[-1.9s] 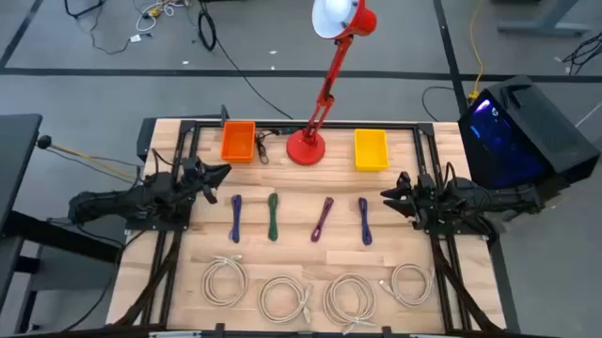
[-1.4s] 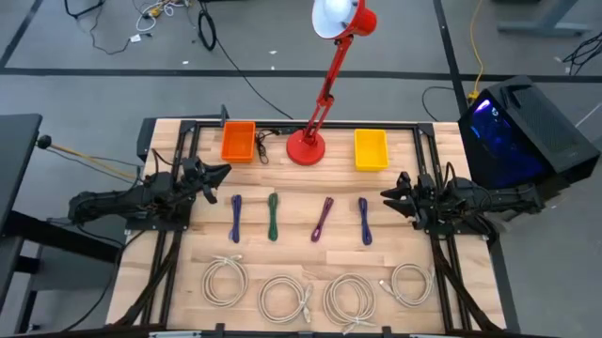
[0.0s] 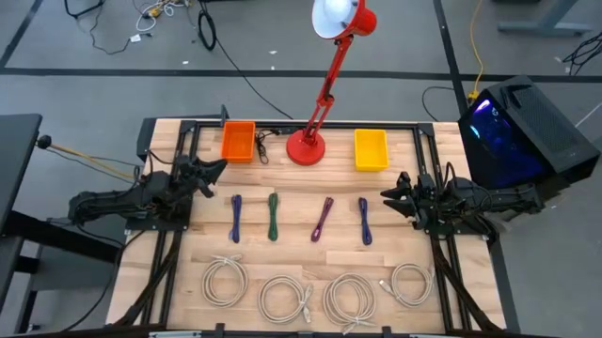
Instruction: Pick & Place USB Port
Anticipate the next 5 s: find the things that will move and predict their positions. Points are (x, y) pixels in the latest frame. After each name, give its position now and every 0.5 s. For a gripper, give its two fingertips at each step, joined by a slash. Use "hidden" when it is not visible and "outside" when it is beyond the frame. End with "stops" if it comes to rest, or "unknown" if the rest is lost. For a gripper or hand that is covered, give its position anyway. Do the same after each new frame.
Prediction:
blue bundled cable: (365, 222) (365, 222) (365, 222) (365, 222) (365, 222) (365, 222) (365, 222) (365, 222) (363, 221) (363, 218) (354, 192)
robot's left gripper: (227, 161)/(228, 162) (225, 158)/(226, 159) (229, 164)/(229, 165) (215, 151)/(215, 153) (240, 157)/(242, 160) stops
robot's right gripper: (383, 202)/(380, 194) (392, 169)/(392, 164) (404, 153)/(404, 150) (405, 135)/(406, 131) (356, 159)/(359, 150) (371, 197)/(374, 191) (362, 217)/(365, 213) (365, 223)/(370, 217) (359, 227)/(366, 220) (366, 220)/(367, 220) (352, 196)/(352, 196)

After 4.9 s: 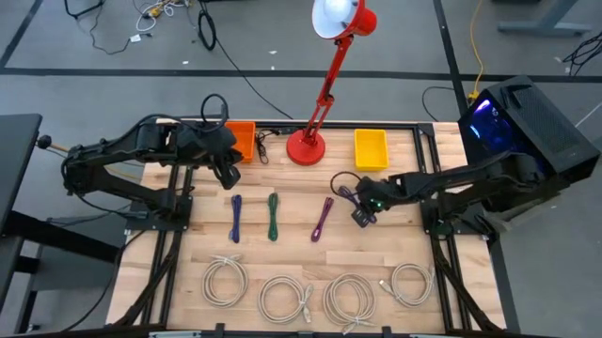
blue bundled cable: (357, 204) (342, 146) (325, 136) (324, 141) (323, 143) (312, 138) (278, 132) (236, 134) stops
robot's left gripper: (242, 156)/(244, 158) (254, 146)/(256, 149) (297, 135)/(297, 138) (324, 143)/(324, 153) (323, 131)/(324, 140) (321, 132)/(321, 134) (276, 133)/(277, 134) (242, 124)/(243, 125) (240, 133)/(242, 134) (241, 119)/(242, 120) (234, 122)/(235, 123)
robot's right gripper: (358, 206)/(358, 206) (338, 140)/(338, 139) (327, 140)/(327, 140) (324, 146)/(324, 145) (323, 148)/(323, 147) (324, 150)/(325, 146) (327, 149)/(329, 143) stops

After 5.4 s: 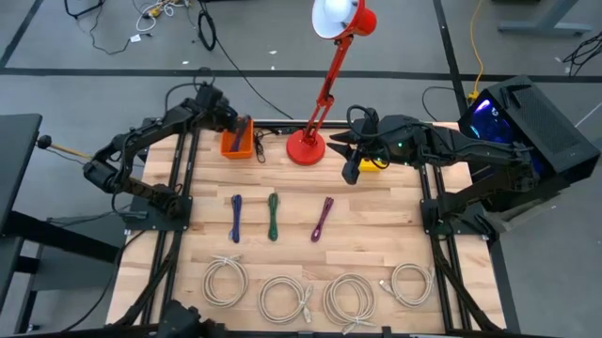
blue bundled cable: (235, 219) (235, 219) (235, 219) (235, 219) (235, 219) (235, 219) (237, 216) (240, 183) (238, 142) (234, 129) (231, 124)
robot's left gripper: (235, 123)/(240, 125) (254, 132)/(258, 133) (239, 178)/(242, 180) (230, 219)/(234, 220) (234, 226)/(238, 227) (234, 228)/(241, 230) (237, 225)/(238, 225) (247, 197)/(248, 197) (229, 152)/(230, 152) (230, 140)/(231, 141) (230, 140)/(230, 140)

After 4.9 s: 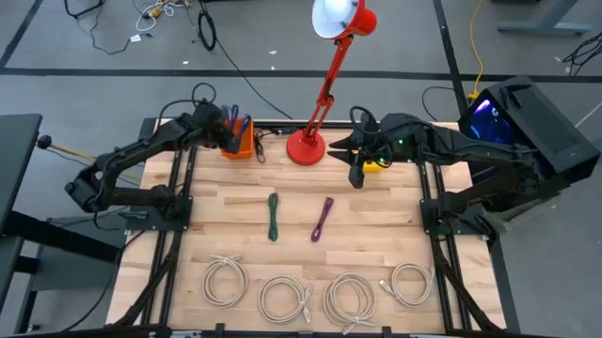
blue bundled cable: (231, 125) (231, 120) (239, 127) (241, 129) stops
robot's left gripper: (230, 140)/(231, 140) (232, 134)/(232, 134) (234, 139)/(234, 139) (232, 138)/(238, 141) (248, 137)/(252, 139) (249, 141)/(253, 144) (242, 141)/(247, 146) (243, 142)/(248, 147) (244, 150)/(249, 156) stops
robot's right gripper: (328, 153)/(330, 147) (325, 152)/(326, 145) (321, 152)/(323, 146) (321, 151)/(323, 144) (320, 152)/(322, 146) (324, 146)/(327, 140) (350, 193)/(352, 188) (334, 224)/(336, 222) (317, 234)/(320, 232) (319, 236)/(325, 232) (321, 219)/(329, 218)

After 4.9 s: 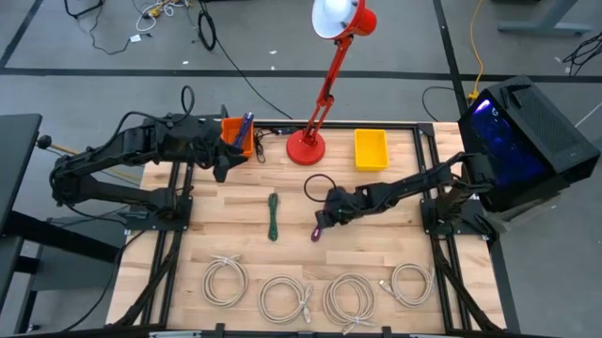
magenta bundled cable: (322, 220) (322, 215) (323, 210) (318, 189) (322, 158) (319, 162) (319, 162) (319, 162) (319, 162) (318, 158) (281, 150)
robot's left gripper: (244, 152)/(248, 159) (244, 152)/(248, 160) (244, 152)/(248, 160) (245, 151)/(249, 158) (274, 145)/(275, 154) (308, 144)/(308, 153) (310, 146)/(308, 156) (309, 143)/(309, 153) (309, 144)/(309, 146) (309, 140)/(309, 140) (283, 135)/(283, 135)
robot's right gripper: (321, 222)/(329, 220) (320, 214)/(328, 213) (325, 213)/(326, 213) (316, 179)/(316, 179) (322, 148)/(322, 148) (318, 159)/(318, 159) (318, 157)/(318, 157) (317, 157)/(317, 157) (317, 159)/(317, 159) (318, 159)/(319, 153) (334, 147)/(339, 139)

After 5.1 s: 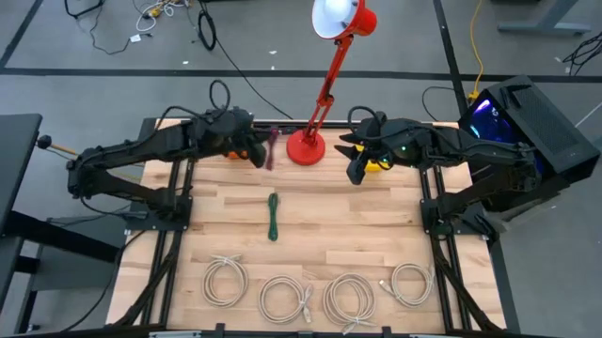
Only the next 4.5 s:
magenta bundled cable: (272, 148) (232, 137) (231, 136) stops
robot's left gripper: (271, 135)/(271, 135) (244, 124)/(244, 124) (239, 111)/(239, 111) (234, 118)/(234, 118) (227, 122)/(227, 122) (223, 119)/(226, 121) (239, 139)/(243, 140) (250, 189)/(253, 191) (258, 217)/(264, 220) (266, 220)/(274, 222)
robot's right gripper: (336, 146)/(340, 138) (335, 149)/(339, 142) (334, 154)/(338, 147) (334, 154)/(338, 147) (331, 152)/(335, 145) (331, 152)/(335, 145) (329, 181)/(333, 174) (329, 168)/(333, 161) (335, 162)/(337, 154) (345, 163)/(347, 154)

